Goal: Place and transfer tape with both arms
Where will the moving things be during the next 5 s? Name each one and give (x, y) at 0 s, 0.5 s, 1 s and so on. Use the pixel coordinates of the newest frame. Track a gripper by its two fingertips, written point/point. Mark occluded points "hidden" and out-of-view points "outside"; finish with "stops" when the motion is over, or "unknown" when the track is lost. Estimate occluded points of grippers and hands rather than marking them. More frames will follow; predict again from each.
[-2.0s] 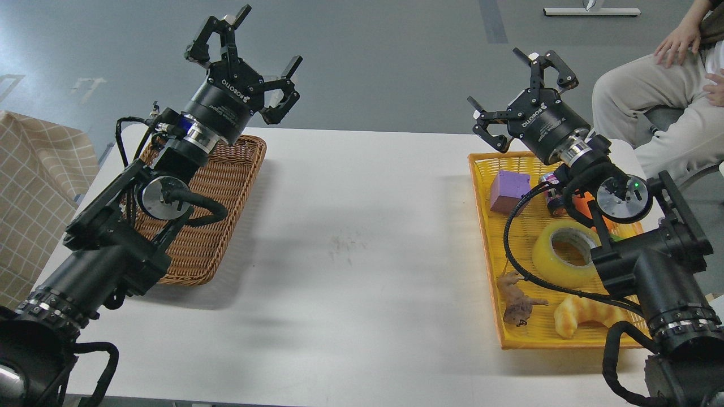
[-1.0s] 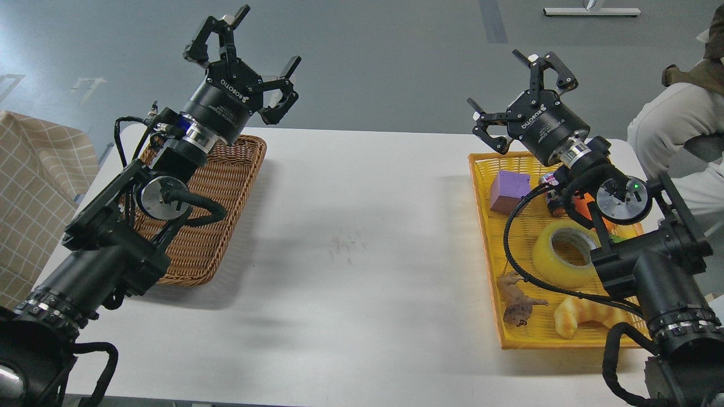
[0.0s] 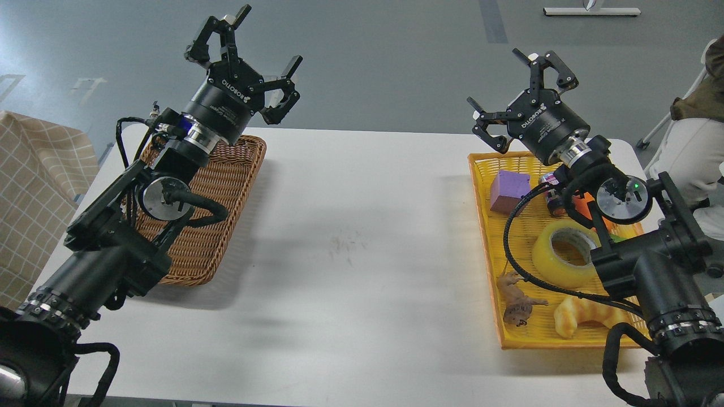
robot's right gripper: (516, 52)/(473, 95) (516, 51)/(473, 95) (515, 53)/(473, 96) (504, 61)/(464, 105) (508, 57)/(471, 103) (543, 73)/(531, 123) (583, 93)/(598, 135) (611, 68)/(624, 111) (600, 124)/(626, 157) (582, 177)/(623, 194) (592, 222)/(636, 234)

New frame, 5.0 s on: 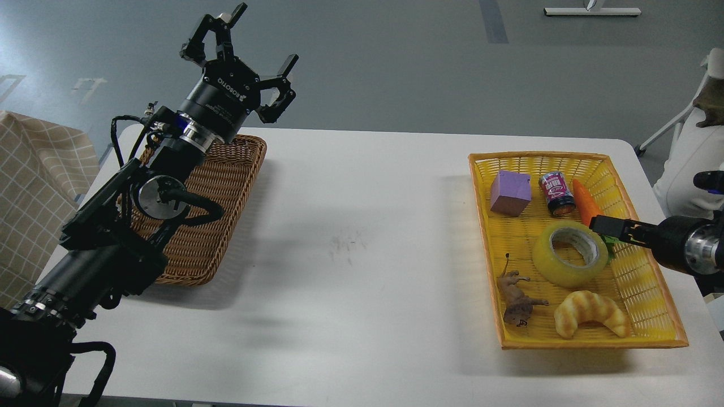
yellow tape roll: (569, 253) (569, 253) (569, 253) (571, 255) (565, 228) (524, 167) (453, 190) (384, 213) (380, 221) (378, 227) (379, 230)
robot's right gripper: (592, 224)/(635, 236) (588, 243)/(619, 252) (578, 254)/(604, 261) (593, 262)/(593, 262) (587, 232)/(587, 232) (545, 170)/(545, 170) (462, 182)/(462, 182) (406, 213)/(406, 213) (389, 229)/(397, 229) (385, 228)/(397, 228) (393, 224)/(405, 224)

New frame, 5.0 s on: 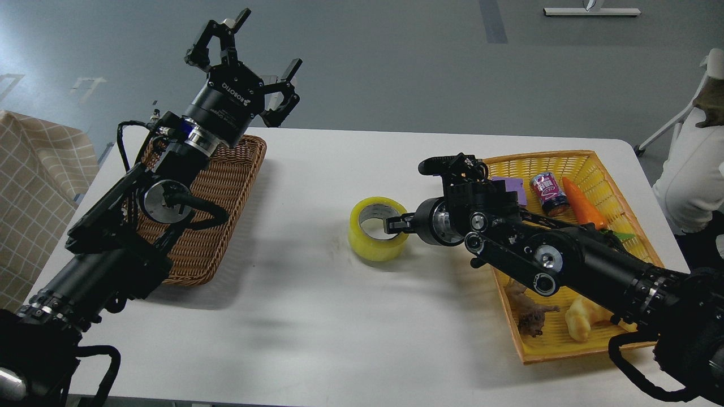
robot's left gripper: (246, 12)/(294, 57) (246, 12)/(293, 57) (244, 12)/(292, 56) (243, 13)/(291, 58) (242, 11)/(290, 56) (234, 7)/(282, 53) (234, 7)/(281, 53) (229, 4)/(275, 52) (271, 7)/(295, 59) (317, 75)/(304, 107) (347, 156)/(312, 155)
robot's right gripper: (393, 225)/(406, 224) (379, 230)/(421, 224) (384, 185)/(427, 179) (415, 74)/(459, 87) outside/(510, 31) outside/(536, 2) outside/(546, 17) outside/(547, 31) outside/(565, 28) (648, 3)/(582, 49) (647, 26)/(584, 69)

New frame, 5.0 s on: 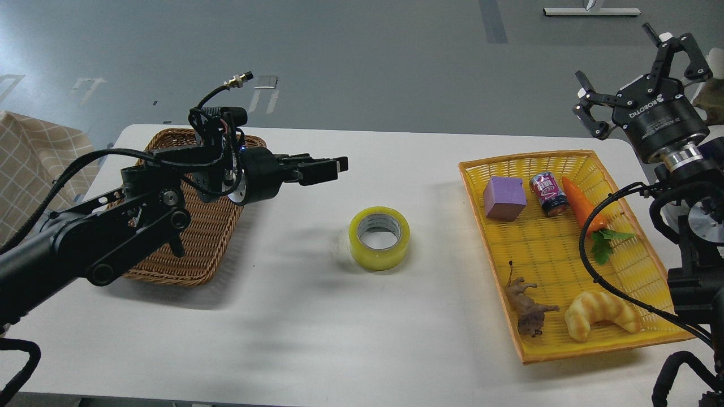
yellow tape roll: (380, 239) (380, 239) (380, 239) (380, 239) (380, 239) (380, 239) (380, 239) (355, 184) (330, 128) (277, 126) (228, 151)
robot's left gripper: (347, 158)/(312, 155) (362, 178)/(325, 165) (369, 190)/(332, 174) (395, 212)/(361, 186) (391, 217)/(362, 196) (385, 217)/(361, 200) (376, 216)/(371, 212) (368, 214)/(368, 214) (322, 104)/(322, 104) (239, 86)/(239, 86) (183, 126)/(183, 126)
robot's right gripper: (648, 26)/(584, 69) (647, 27)/(584, 70) (643, 66)/(586, 104) (646, 77)/(588, 113) (645, 81)/(588, 117) (645, 82)/(588, 118) (644, 83)/(588, 119) stops

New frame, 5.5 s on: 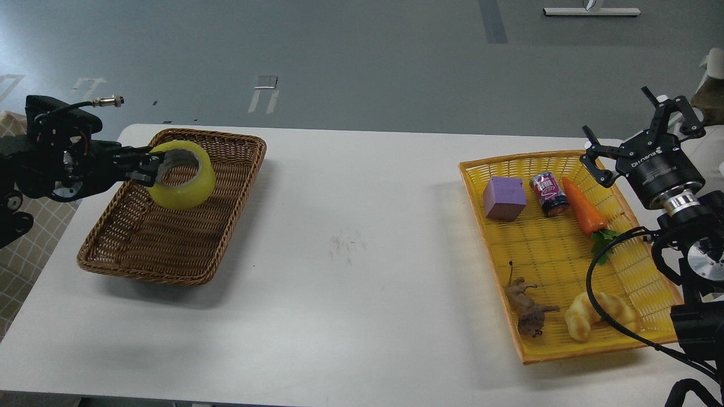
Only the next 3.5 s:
yellow tape roll: (181, 174) (174, 204) (171, 214) stops
robot's left gripper: (159, 154)/(159, 154) (149, 185)/(149, 185) (150, 193)/(150, 193) (166, 197)/(131, 187) (190, 99)/(168, 124) (228, 29)/(244, 79) outside/(294, 46) (276, 17)/(316, 65)
robot's right gripper: (646, 90)/(590, 125) (647, 90)/(590, 124) (646, 91)/(590, 126) (646, 91)/(590, 126) (647, 89)/(591, 124) (649, 72)/(592, 109) (620, 2)/(563, 52) (569, 8)/(511, 49)

